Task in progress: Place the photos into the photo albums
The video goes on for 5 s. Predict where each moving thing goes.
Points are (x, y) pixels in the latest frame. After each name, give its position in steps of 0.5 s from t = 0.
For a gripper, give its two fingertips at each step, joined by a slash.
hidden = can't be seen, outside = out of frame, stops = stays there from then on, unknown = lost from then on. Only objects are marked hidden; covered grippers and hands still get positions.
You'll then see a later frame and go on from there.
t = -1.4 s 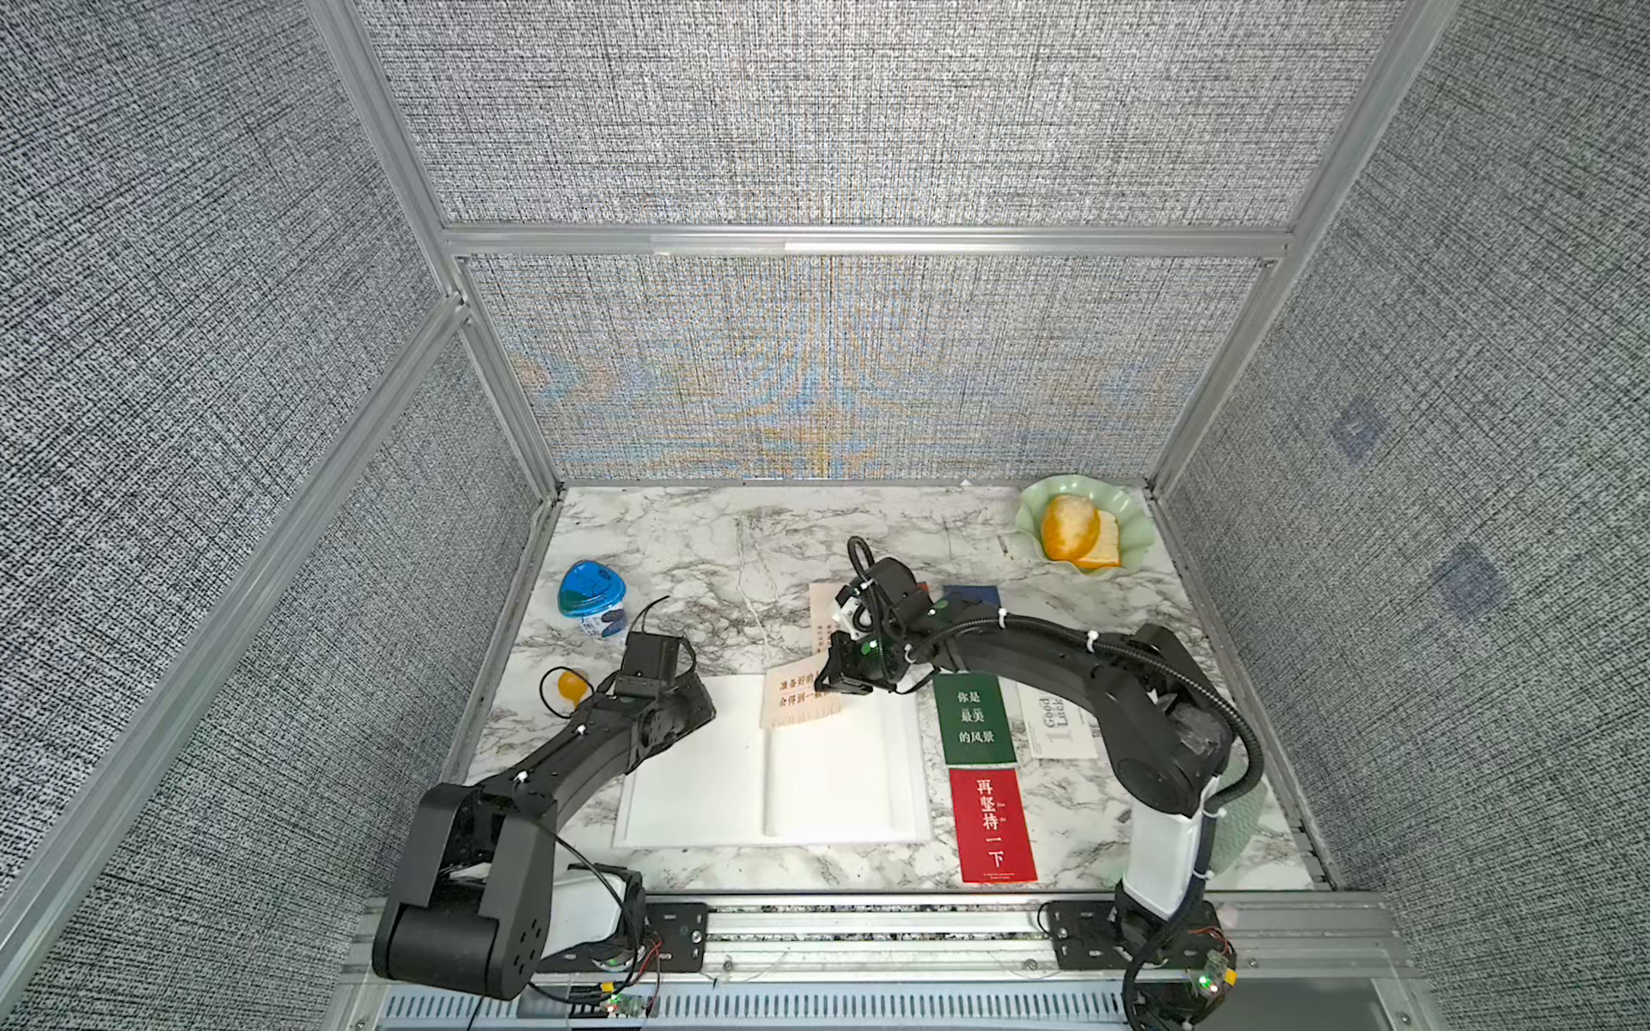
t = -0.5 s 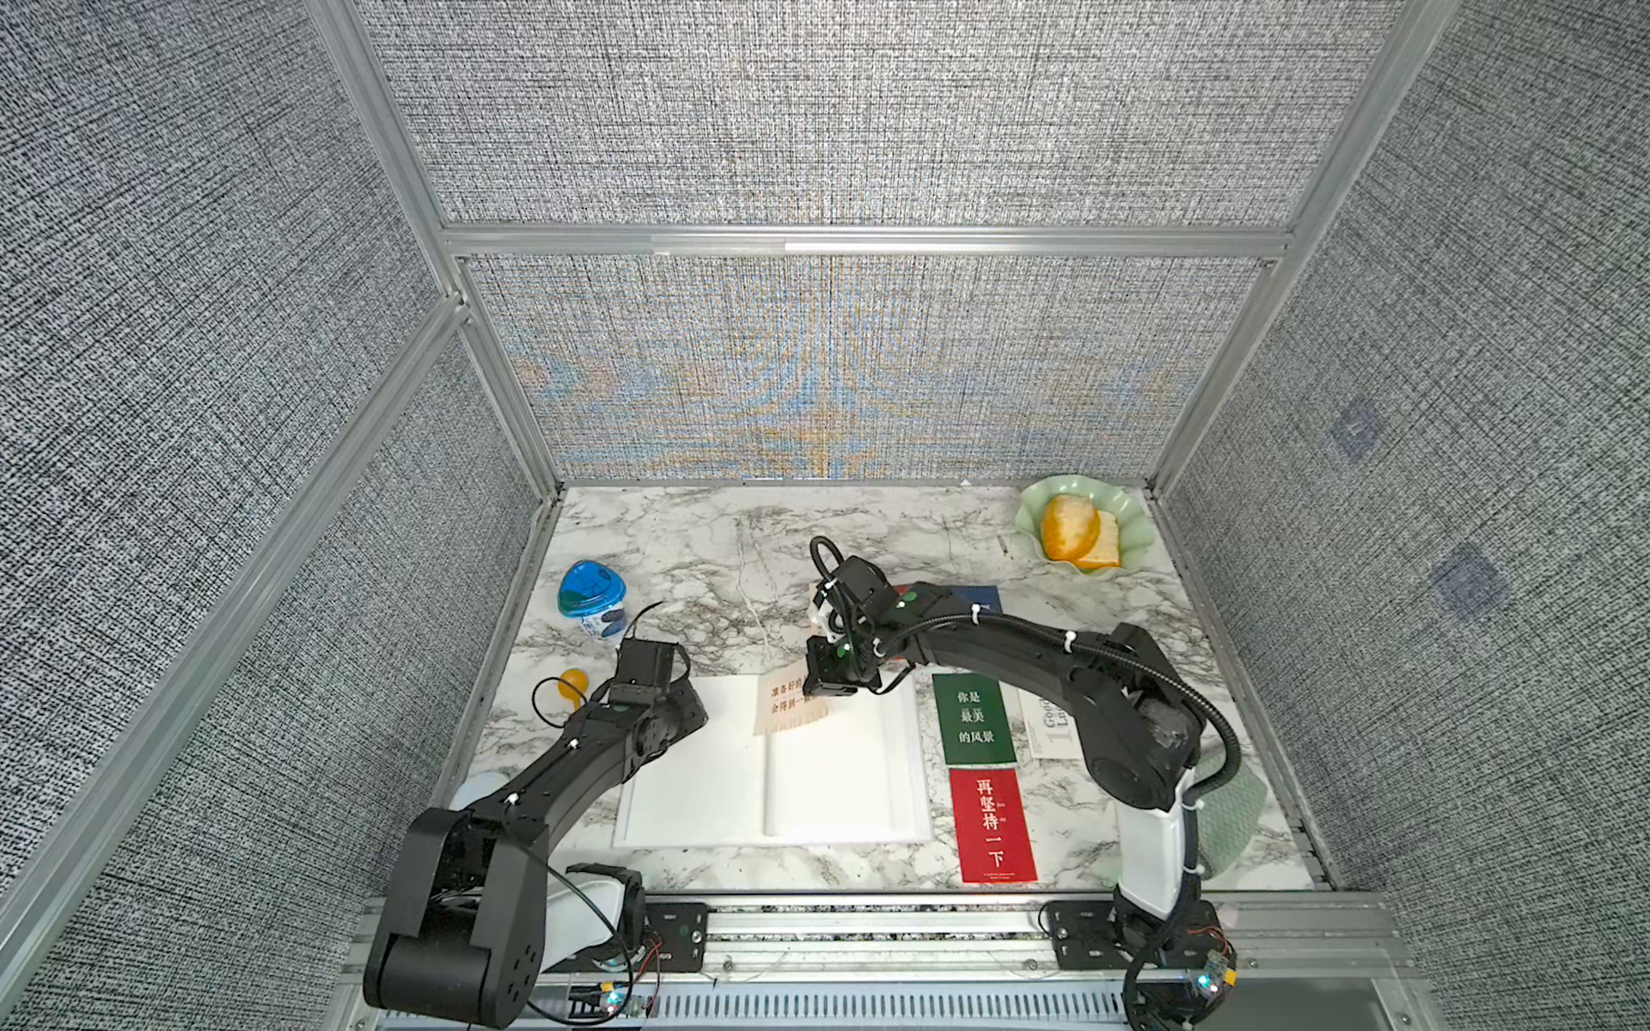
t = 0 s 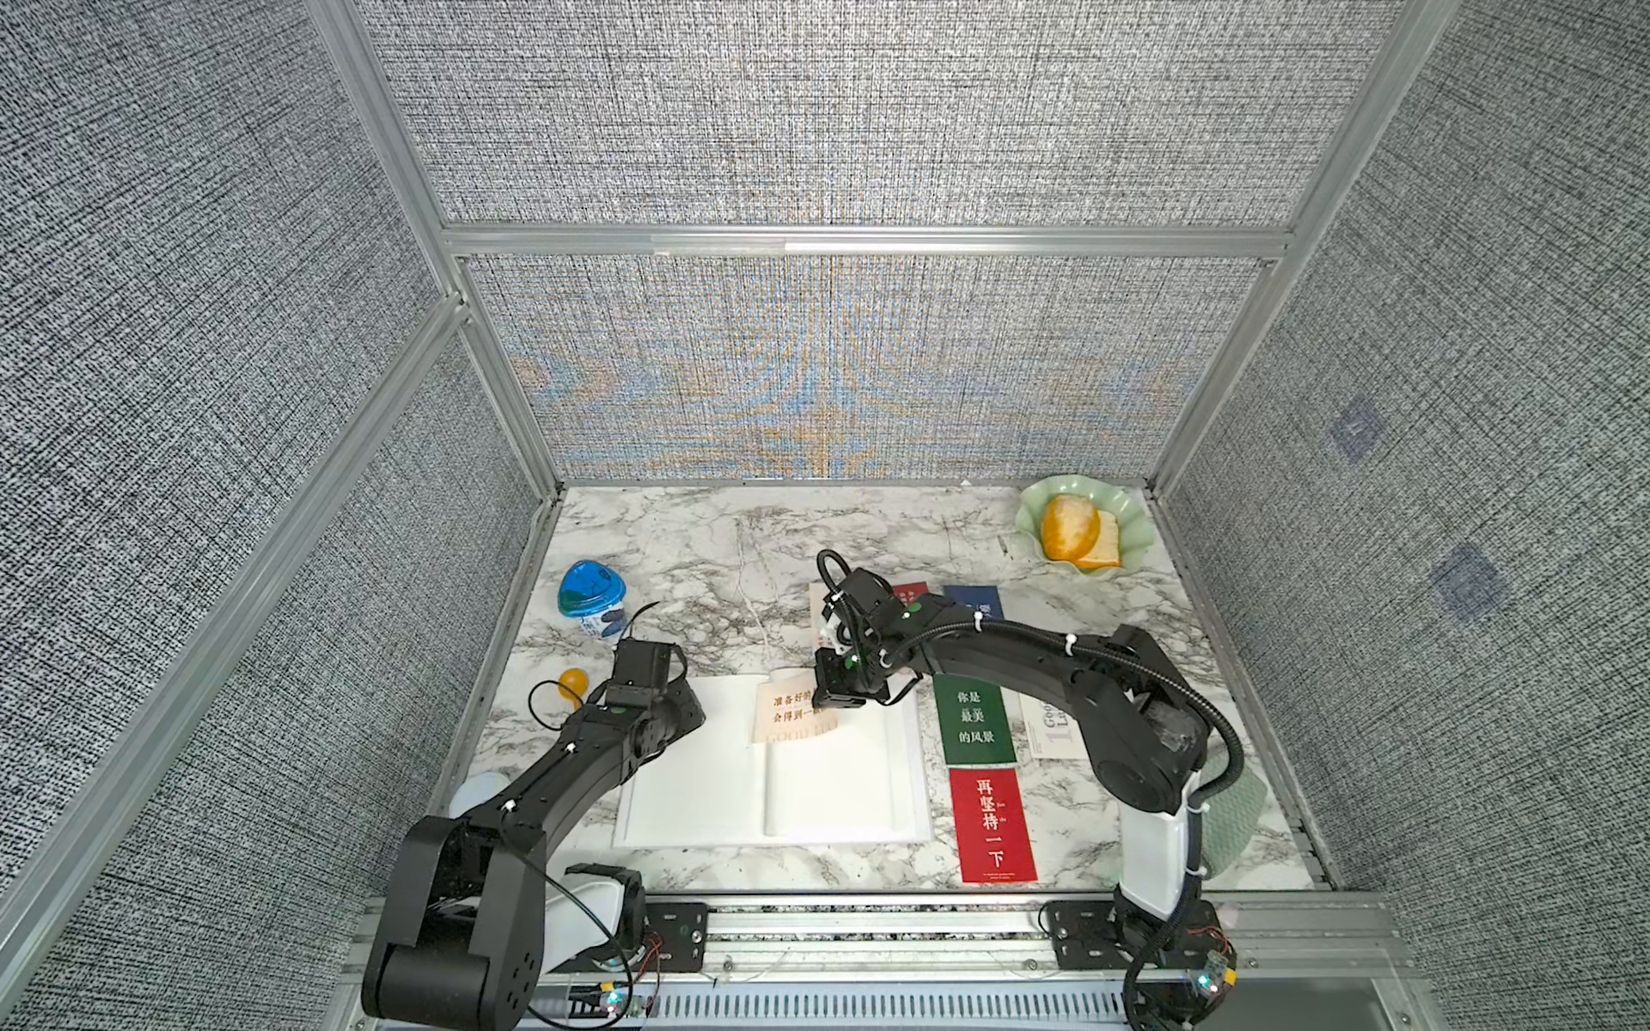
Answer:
peach photo card with two lines of text: (794, 704) (794, 704) (794, 704) (793, 704) (787, 704) (778, 705) (768, 708) (760, 709) (737, 711) (719, 711) (706, 714)
robot's left gripper: (673, 718)/(693, 705) (669, 712)/(689, 700) (667, 709)/(688, 697) (665, 708)/(686, 696) (663, 710)/(684, 698) (650, 714)/(671, 702) (627, 712)/(648, 698) (620, 720)/(641, 705) (633, 711)/(654, 697) stops
robot's right gripper: (815, 703)/(815, 703) (808, 701)/(809, 701) (809, 700)/(810, 701) (806, 702)/(807, 702) (801, 703)/(801, 703) (788, 702)/(789, 702) (779, 701)/(790, 703) (793, 703)/(806, 704) (769, 703)/(782, 704) (749, 708)/(761, 710) (738, 712)/(750, 715)

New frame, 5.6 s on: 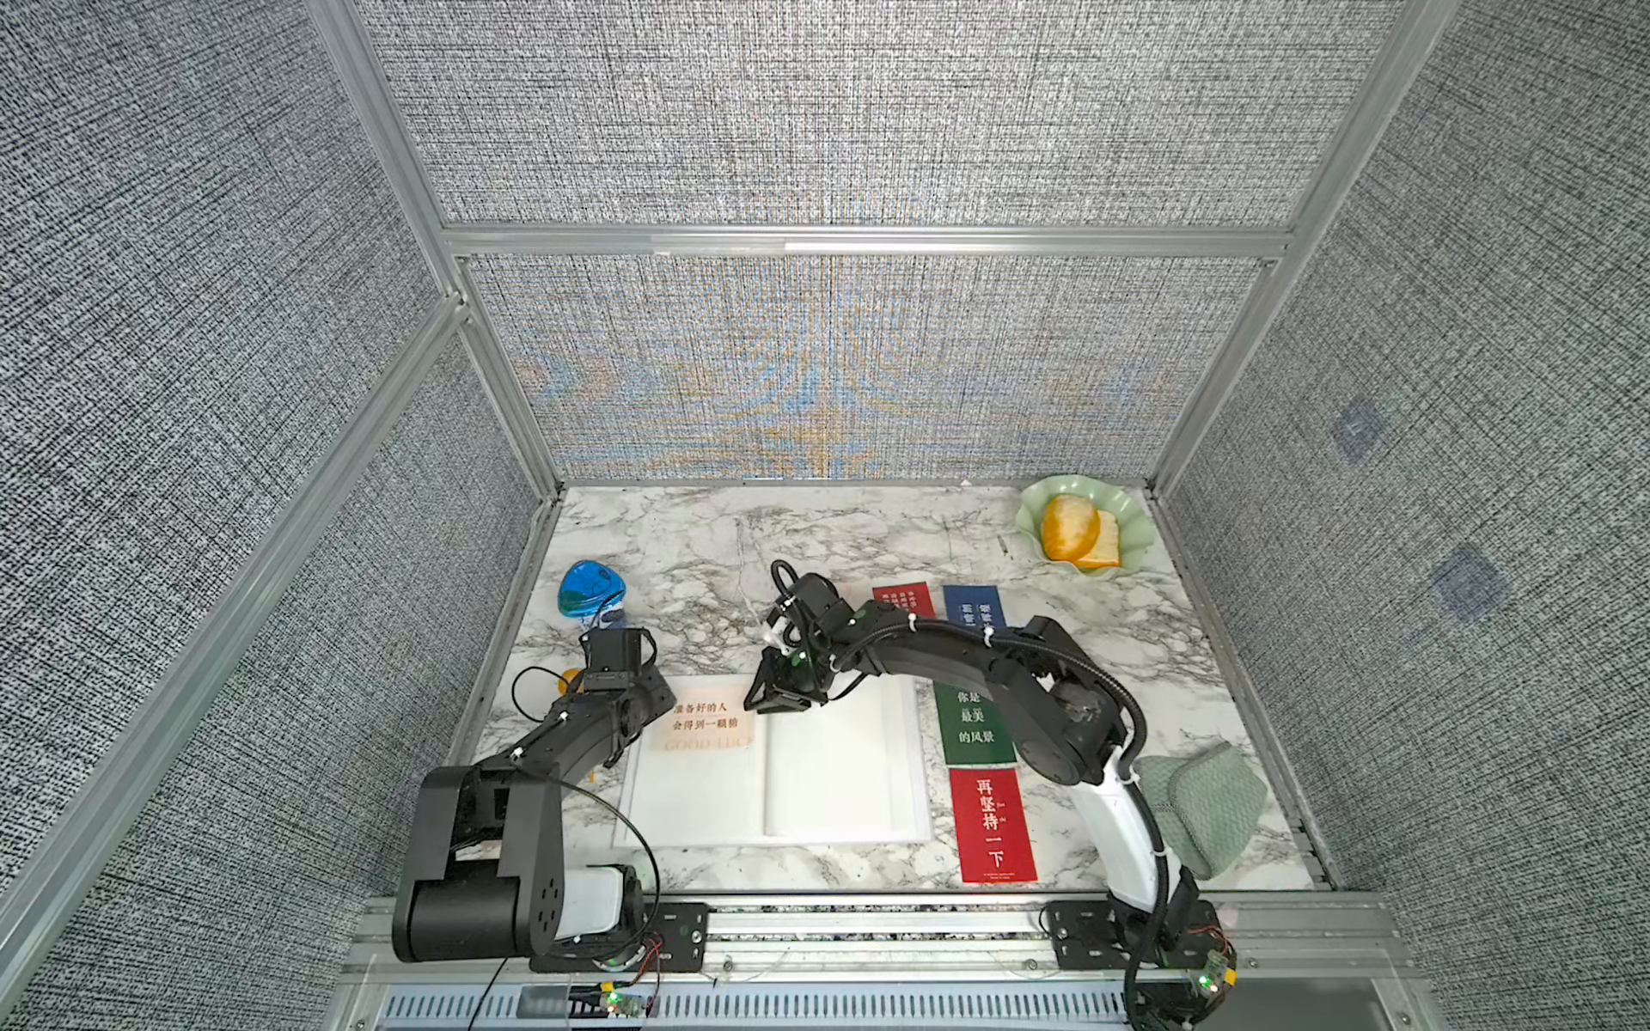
robot's left gripper: (639, 705)/(660, 691) (650, 663)/(672, 649) (752, 600)/(772, 593) (796, 605)/(812, 600) (809, 609)/(818, 606) stops
robot's right gripper: (746, 704)/(758, 707) (818, 648)/(831, 651) (859, 630)/(887, 637) (853, 620)/(883, 625) (844, 625)/(875, 628) (838, 632)/(868, 634) (843, 613)/(872, 619) stops

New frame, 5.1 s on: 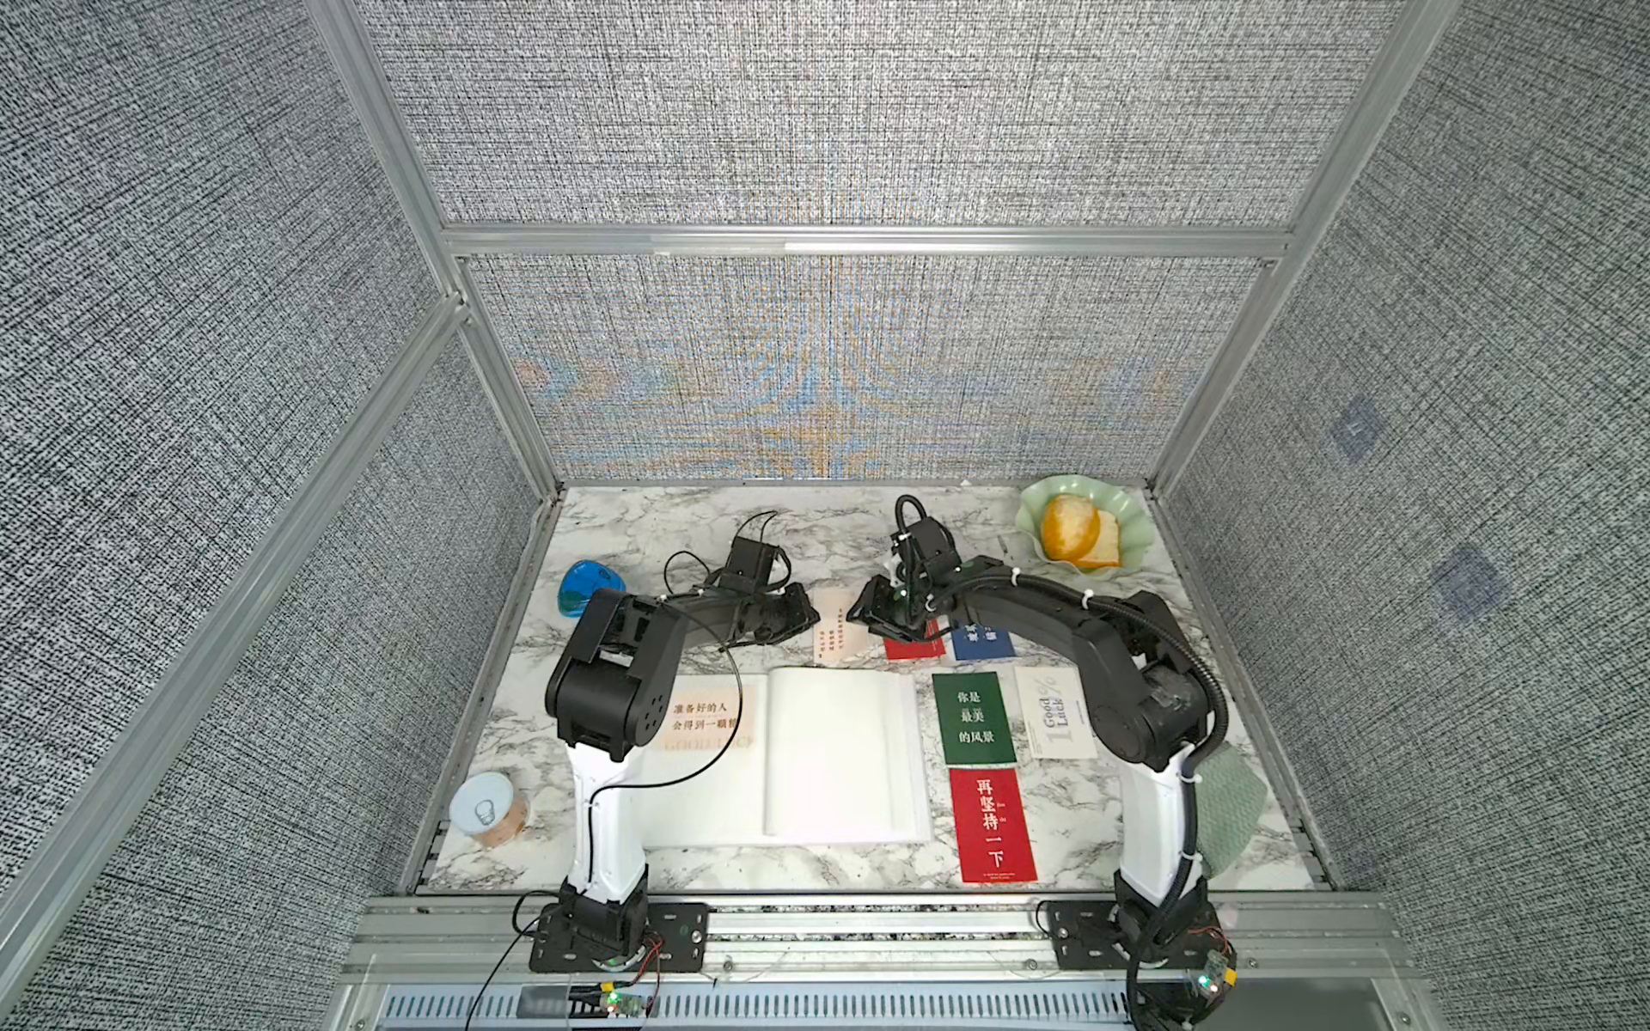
cream photo card with three lines of text: (841, 626) (835, 616) (834, 613) (834, 606) (834, 601) (830, 630) (828, 647) (843, 634) (842, 630) (818, 617) (802, 608)
robot's left gripper: (815, 621)/(820, 619) (814, 622)/(819, 620) (813, 623)/(818, 621) (811, 622)/(815, 620) (791, 590)/(806, 581) (790, 591)/(817, 581) (815, 590)/(829, 585) (827, 593)/(832, 591) (829, 587)/(829, 587) (794, 583)/(794, 583) (765, 580)/(765, 580)
robot's right gripper: (847, 617)/(867, 627) (842, 608)/(859, 620) (838, 605)/(852, 615) (837, 609)/(837, 610) (850, 590)/(851, 590) (854, 625)/(854, 625) (843, 645)/(843, 645) (852, 635)/(852, 636) (859, 629)/(861, 632) (863, 638)/(871, 645) (847, 630)/(857, 645)

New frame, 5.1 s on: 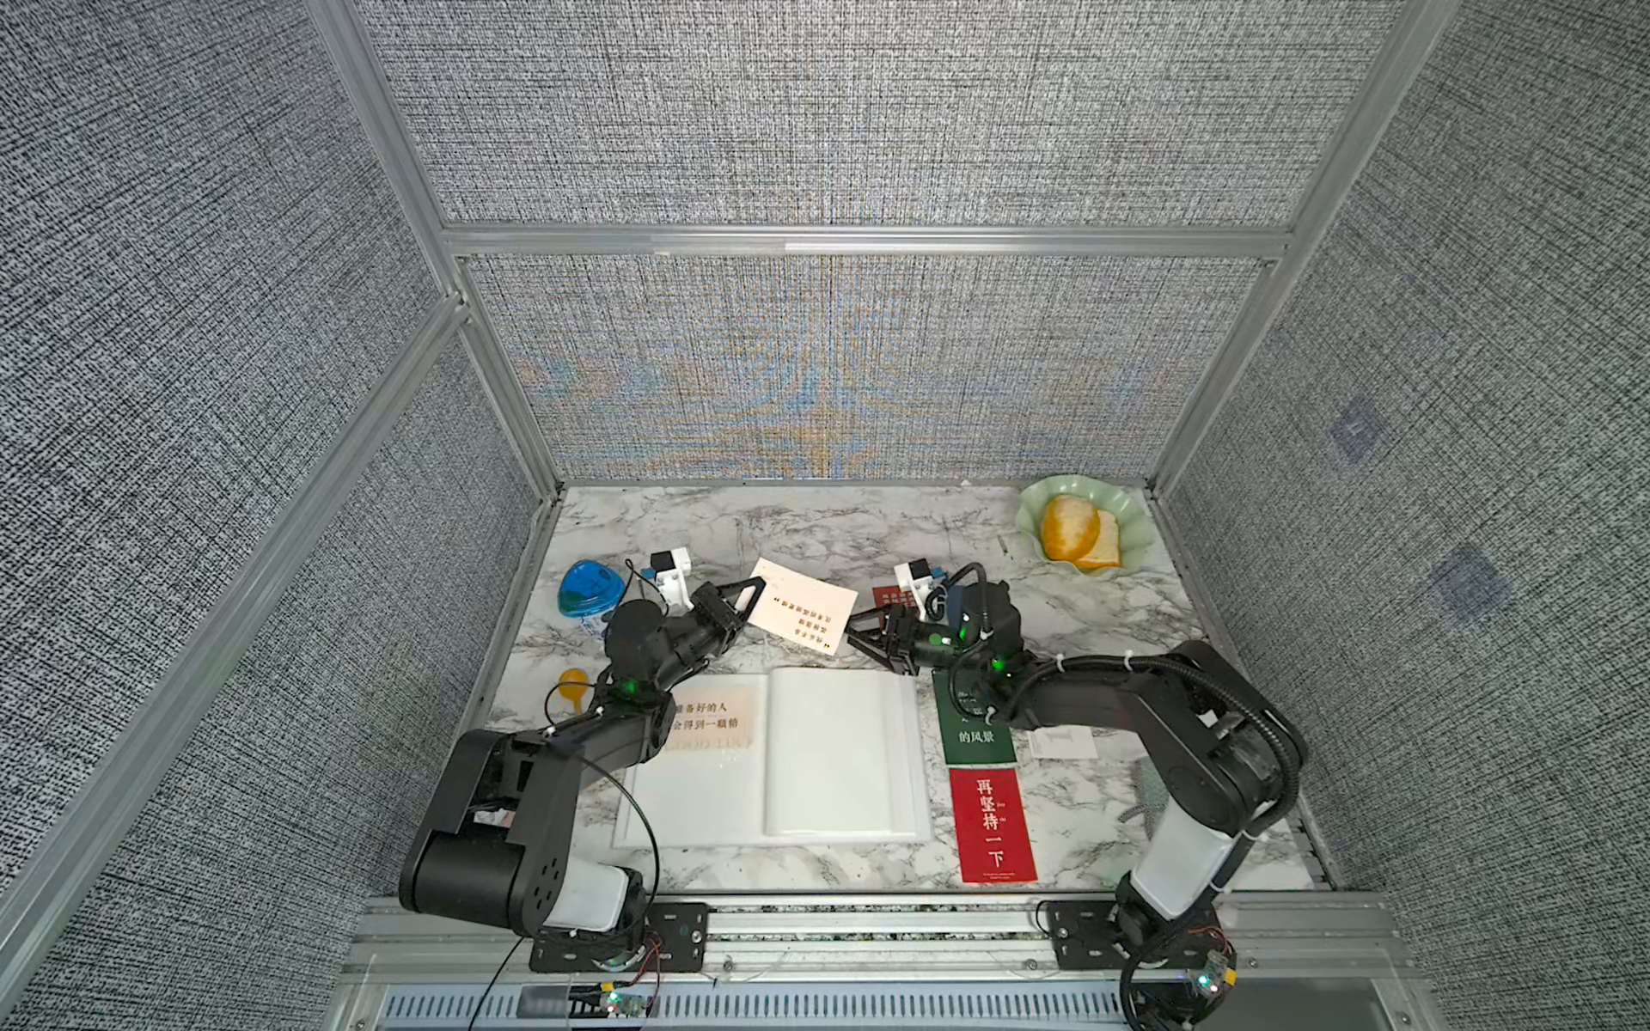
cream photo card with three lines of text: (799, 606) (796, 603) (795, 601) (792, 603) (802, 600) (813, 596) (809, 647) (785, 727) (792, 758) (790, 765) (786, 773)
robot's left gripper: (762, 582)/(762, 582) (756, 576)/(756, 576) (757, 573)/(757, 573) (756, 582)/(756, 582) (754, 581)/(754, 581) (747, 576)/(753, 564) (703, 652)/(715, 642) (673, 756)/(686, 745) (660, 772)/(671, 760) stops
robot's right gripper: (840, 623)/(848, 637) (856, 621)/(862, 634) (828, 603)/(833, 615) (815, 585)/(816, 590) (809, 595)/(810, 596) (829, 590)/(830, 590) (829, 640)/(829, 641) (795, 718)/(796, 718) (797, 742)/(798, 742) (791, 750)/(791, 750) (793, 757)/(793, 757)

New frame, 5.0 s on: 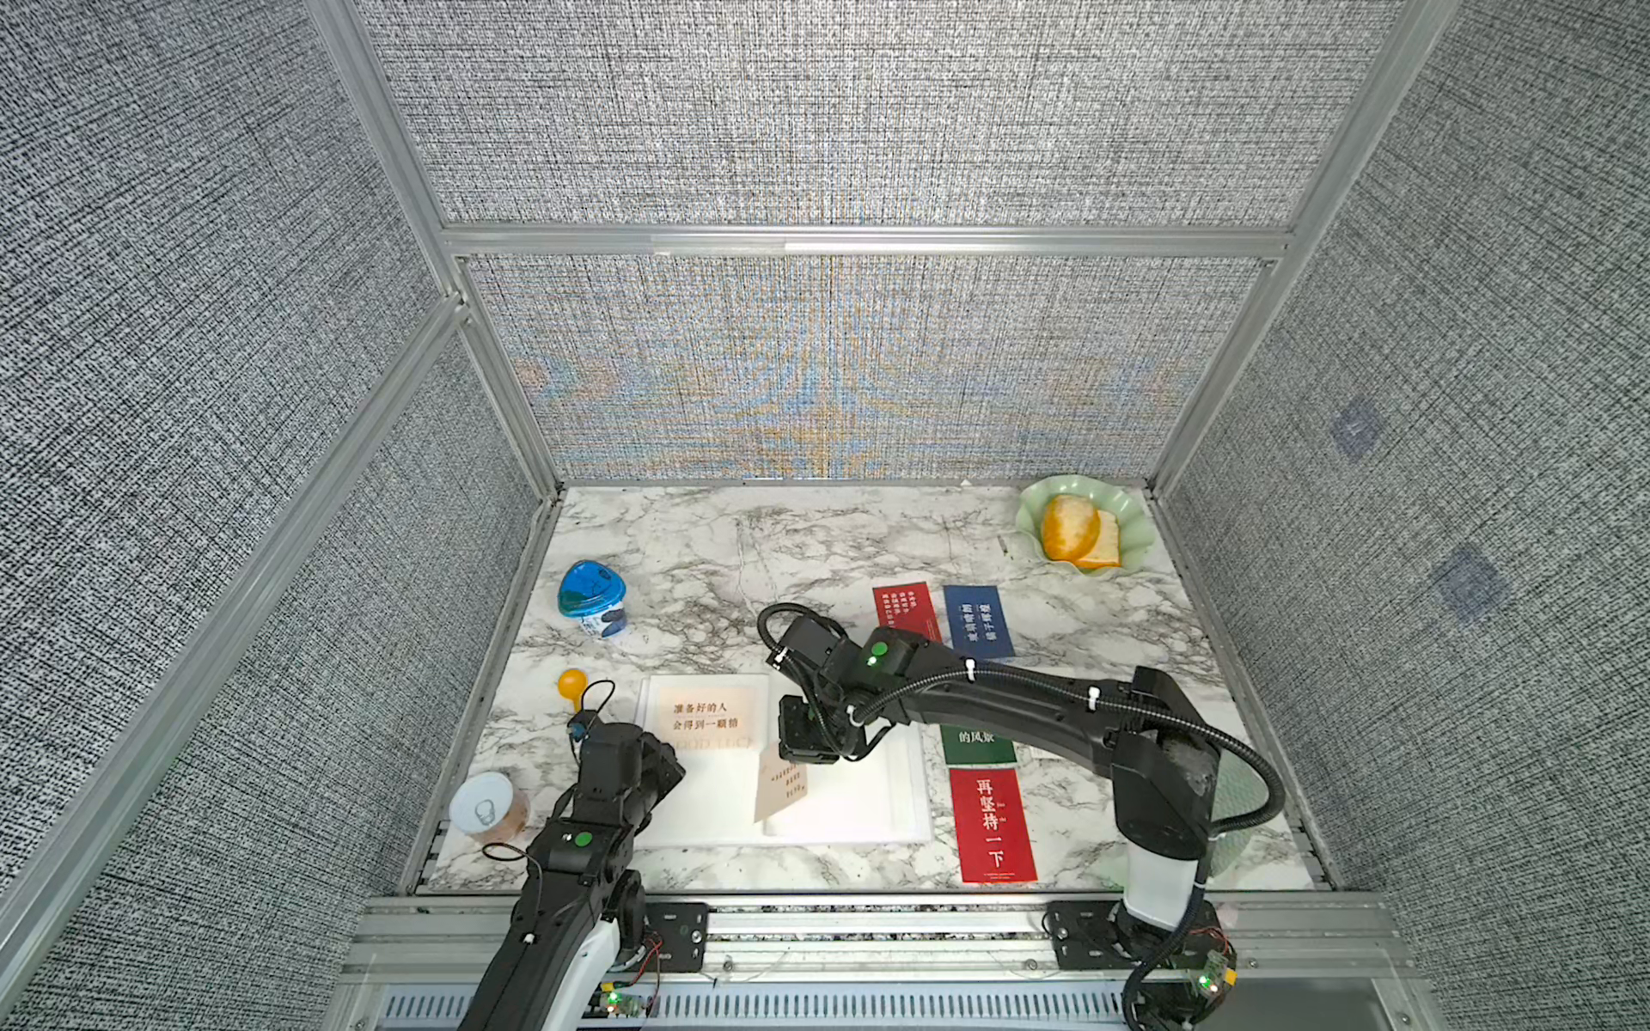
cream photo card with three lines of text: (786, 773) (786, 773) (789, 781) (773, 786) (762, 788) (756, 793) (725, 797) (695, 799) stops
robot's left gripper: (659, 760)/(670, 749) (660, 760)/(672, 749) (660, 760)/(672, 749) (658, 761)/(670, 750) (640, 741)/(653, 730) (639, 739)/(651, 728) (638, 732)/(651, 721) (639, 733)/(652, 722) (644, 714)/(660, 702) (702, 689)/(736, 674) (805, 698)/(834, 695)
robot's right gripper: (793, 757)/(793, 757) (796, 755)/(796, 755) (806, 761)/(806, 761) (800, 766)/(801, 766) (783, 774)/(794, 774) (790, 779)/(805, 779) (748, 780)/(762, 779) (735, 799)/(750, 799) (746, 767)/(770, 766) (822, 713)/(853, 715) (877, 686)/(909, 691)

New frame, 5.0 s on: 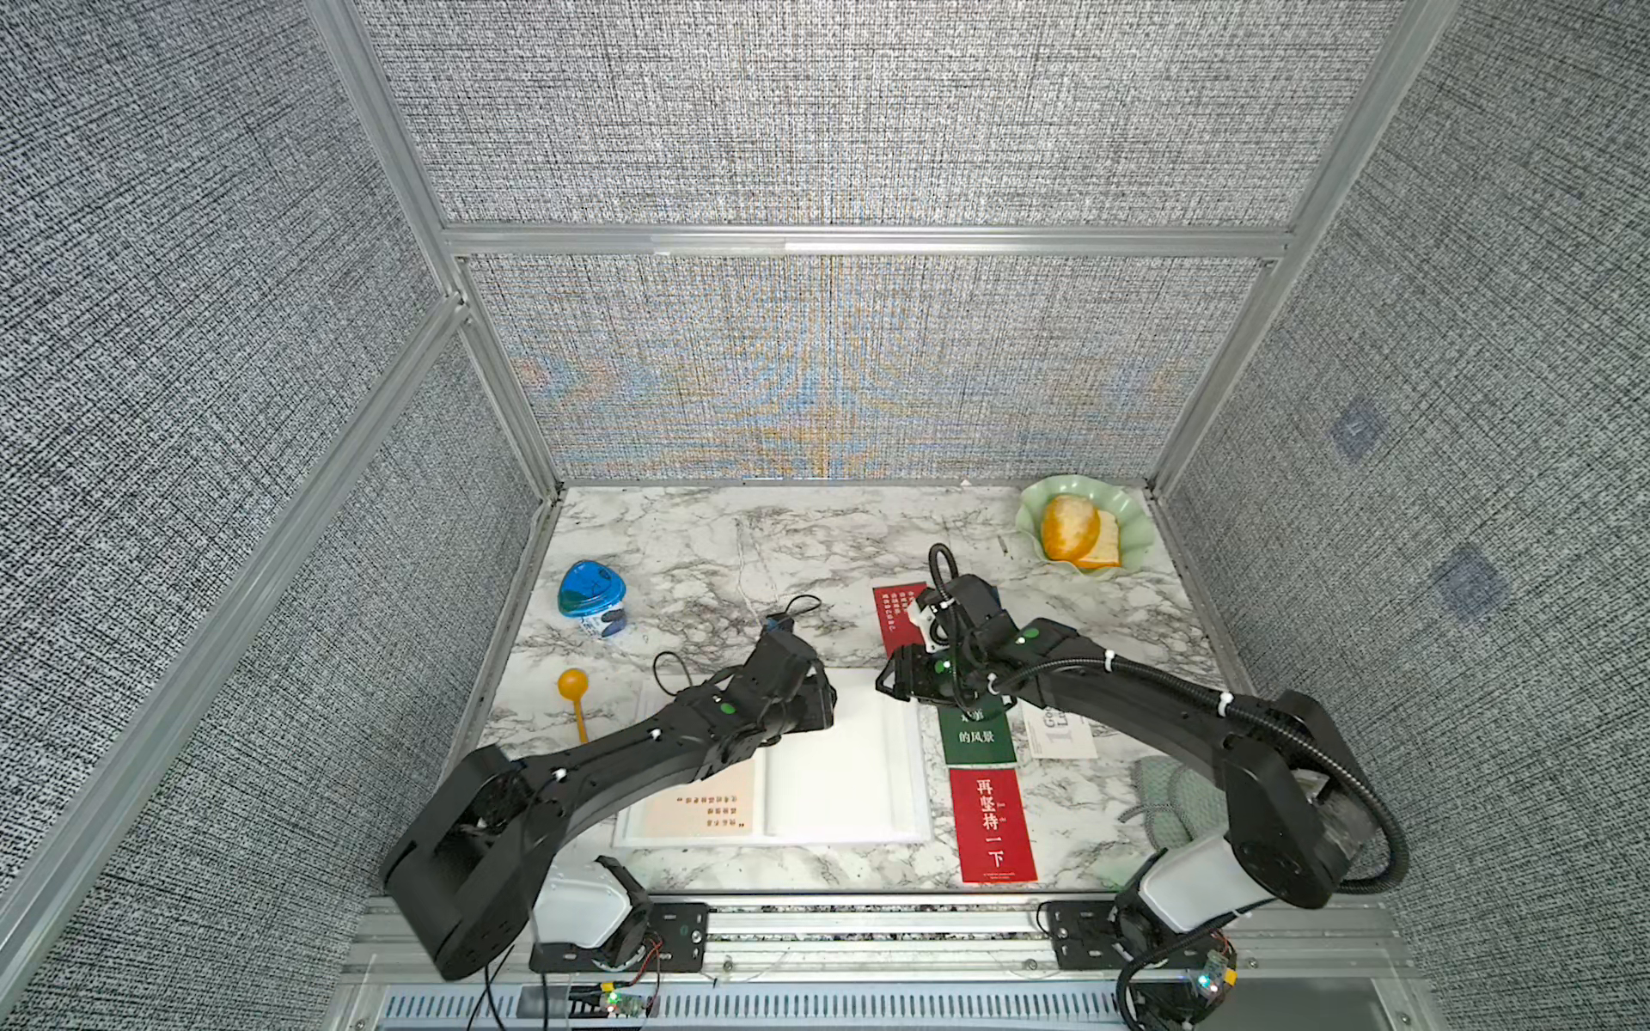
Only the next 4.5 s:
robot's left gripper: (805, 698)/(835, 695) (829, 726)/(858, 723) (827, 724)/(854, 721) (802, 728)/(830, 724) (787, 733)/(814, 729) (786, 732)/(813, 729) (779, 731)/(807, 727) (769, 720)/(797, 717) (708, 701)/(738, 694) (619, 710)/(652, 700)
robot's right gripper: (877, 686)/(909, 691) (884, 693)/(916, 699) (883, 692)/(914, 697) (872, 697)/(903, 702) (827, 711)/(857, 715) (814, 728)/(842, 731) (803, 728)/(829, 734) (792, 719)/(814, 726) (736, 698)/(758, 704) (654, 710)/(676, 714)

